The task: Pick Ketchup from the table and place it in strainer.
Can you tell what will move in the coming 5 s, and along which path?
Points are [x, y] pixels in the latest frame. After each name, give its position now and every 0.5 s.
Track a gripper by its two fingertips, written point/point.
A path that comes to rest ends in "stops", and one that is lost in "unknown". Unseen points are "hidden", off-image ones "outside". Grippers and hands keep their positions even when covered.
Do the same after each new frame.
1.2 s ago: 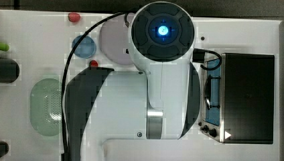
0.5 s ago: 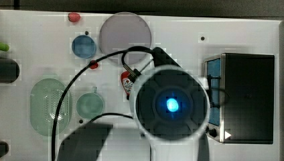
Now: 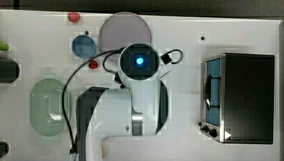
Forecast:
red ketchup bottle: hidden hidden [128, 84] [128, 84] [128, 83] hidden [93, 68] [74, 80] [43, 99] [51, 98] [58, 99]
gripper: [151, 87]/[127, 82] [146, 90]/[125, 93] [146, 86]/[126, 89] [142, 89]/[124, 93] [139, 92]/[127, 94] [141, 91]/[127, 94] [125, 70]/[106, 75] [71, 93]/[53, 95] [47, 110]/[30, 110] [58, 108]/[38, 108] [63, 97]/[42, 93]

